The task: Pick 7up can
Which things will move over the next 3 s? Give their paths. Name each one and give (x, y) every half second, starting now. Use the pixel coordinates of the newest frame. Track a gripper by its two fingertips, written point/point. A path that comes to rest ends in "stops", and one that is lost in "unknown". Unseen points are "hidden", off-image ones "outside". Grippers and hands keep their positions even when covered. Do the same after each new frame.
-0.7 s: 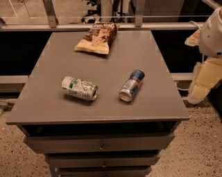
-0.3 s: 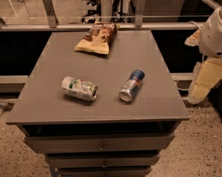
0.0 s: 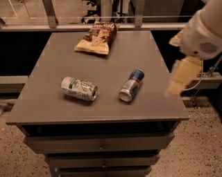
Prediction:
white and green 7up can: (80, 89) (80, 89) (80, 89) (80, 89) (80, 89) (79, 83) (79, 78)
robot gripper: (171, 95)/(171, 42) (133, 91)/(141, 45) (109, 92)/(120, 52) (93, 95)/(104, 61) (76, 97)/(88, 70) (78, 92)/(87, 70) (80, 87)/(85, 70)

